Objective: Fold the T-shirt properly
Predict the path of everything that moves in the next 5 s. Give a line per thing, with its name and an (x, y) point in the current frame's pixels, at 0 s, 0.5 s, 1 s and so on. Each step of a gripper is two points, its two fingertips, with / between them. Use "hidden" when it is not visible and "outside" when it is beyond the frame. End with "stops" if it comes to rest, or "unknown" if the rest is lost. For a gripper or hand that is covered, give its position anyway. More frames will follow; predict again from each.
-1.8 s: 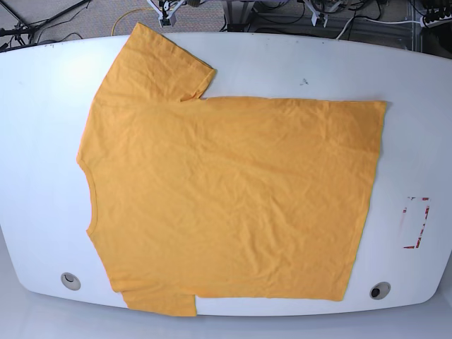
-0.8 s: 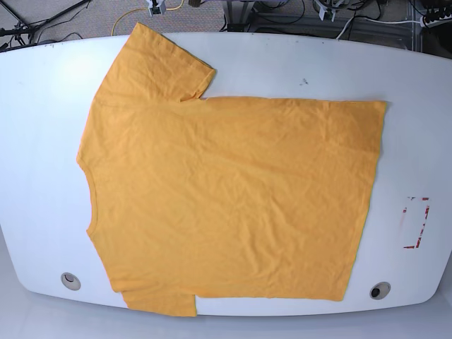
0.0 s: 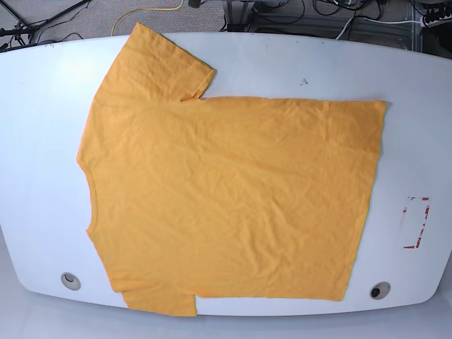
robot's left gripper: outside outside outside (373, 5)/outside (380, 19)/(365, 13) (386, 39)/(370, 33) (382, 48)/(366, 41) (374, 62)/(357, 54) (383, 75)/(365, 65) (411, 84)/(394, 77) (428, 93)/(411, 87)
robot's right gripper: outside outside outside outside outside (151, 8)/(148, 9) (138, 24)/(130, 26) (139, 30)/(119, 36) (140, 52)/(120, 55) (140, 72)/(121, 72) (136, 80)/(117, 81)

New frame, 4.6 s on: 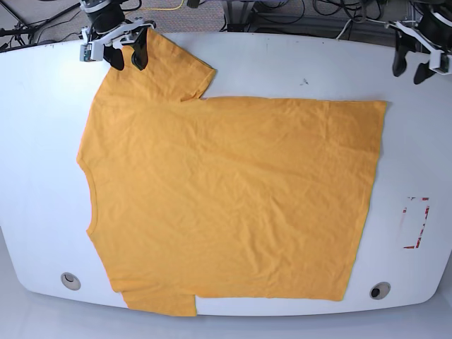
robot's left gripper: (421, 88)/(403, 82) (429, 95)/(412, 90) (429, 104)/(412, 99) (431, 107)/(412, 101) (432, 107)/(414, 102) (433, 109)/(415, 103) (434, 110)/(415, 104) (433, 110)/(415, 105) (431, 104)/(415, 100) (438, 99)/(423, 97) outside/(439, 97)
robot's right gripper: (141, 71)/(122, 72) (132, 84)/(113, 84) (120, 92)/(108, 88) (122, 75)/(110, 69) (125, 84)/(114, 78) (129, 88)/(117, 82) (134, 82)/(122, 77) (134, 82)/(128, 79) (131, 80)/(131, 80) stops

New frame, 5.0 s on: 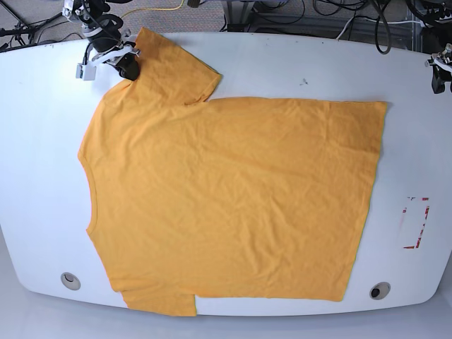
robot's left gripper: outside/(439, 97) (447, 102)/(433, 102) (429, 107)/(415, 107) (438, 104)/(424, 106) (434, 102)/(421, 104) (424, 104)/(410, 106) (424, 103)/(410, 104) (412, 111)/(398, 112) (401, 117)/(387, 117) (397, 120)/(383, 120) (391, 122)/(376, 121)

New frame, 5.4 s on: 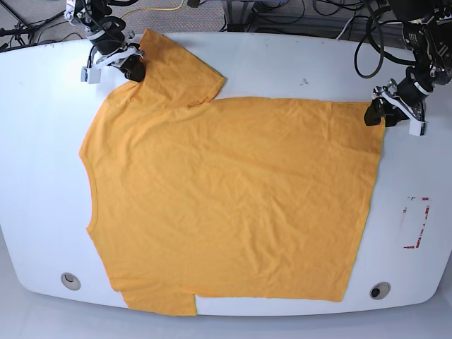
orange T-shirt: (223, 188) (223, 188) (223, 188) (223, 188) (223, 187) (224, 183) (226, 177) (227, 166) (229, 160) (232, 168) (237, 179)
robot's left gripper: (384, 125)/(370, 125) (383, 126)/(369, 126) (380, 128)/(365, 128) (368, 125)/(366, 125) (366, 124)/(366, 124) (366, 117)/(366, 117) (367, 102)/(366, 102) (369, 94)/(369, 94) (371, 86)/(371, 85) (374, 89)/(374, 89) (390, 129)/(390, 129)
robot's right gripper: (138, 82)/(137, 82) (138, 82)/(137, 81) (138, 82)/(137, 82) (138, 82)/(137, 82) (138, 82)/(137, 82) (138, 81)/(137, 81) (137, 69)/(136, 69) (134, 56)/(133, 56) (134, 57)/(133, 57) (128, 62)/(128, 62) (123, 102)/(123, 102)

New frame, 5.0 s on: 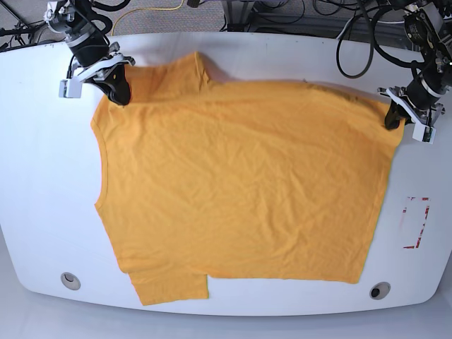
orange T-shirt: (237, 179) (237, 186) (237, 193) (236, 199) (235, 205) (234, 210) (232, 213) (231, 215) stops
robot's left gripper: (390, 129)/(390, 129) (385, 133)/(384, 133) (384, 149)/(384, 149) (388, 165)/(387, 165) (384, 172)/(384, 172) (385, 180)/(385, 180) (385, 186)/(385, 186) (382, 193)/(382, 193) (382, 201)/(382, 201) (378, 211)/(378, 210) (392, 223)/(375, 221)
robot's right gripper: (123, 102)/(123, 102) (124, 118)/(123, 118) (118, 138)/(118, 138) (117, 156)/(117, 156) (116, 169)/(115, 168) (109, 184)/(109, 184) (107, 200)/(106, 200) (104, 211)/(104, 211) (109, 213)/(108, 213) (112, 222)/(112, 222) (112, 233)/(104, 229)

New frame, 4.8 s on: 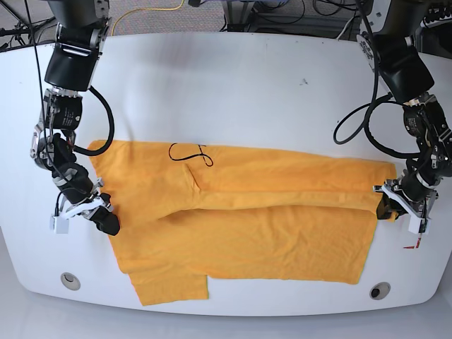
robot's left gripper: (387, 222)/(383, 222) (396, 221)/(374, 219) (399, 222)/(375, 216) (411, 222)/(383, 214) (403, 222)/(374, 214) (402, 210)/(376, 201) (413, 206)/(386, 199) (412, 210)/(384, 202) (411, 205)/(383, 197) stops
robot's right gripper: (113, 235)/(111, 234) (114, 234)/(97, 225) (108, 221)/(84, 211) (107, 195)/(78, 189) (106, 183)/(73, 180) (112, 172)/(79, 173) (117, 157)/(86, 154) (118, 147)/(87, 144) (121, 150)/(92, 147) (105, 155)/(103, 154) (101, 156)/(100, 156)

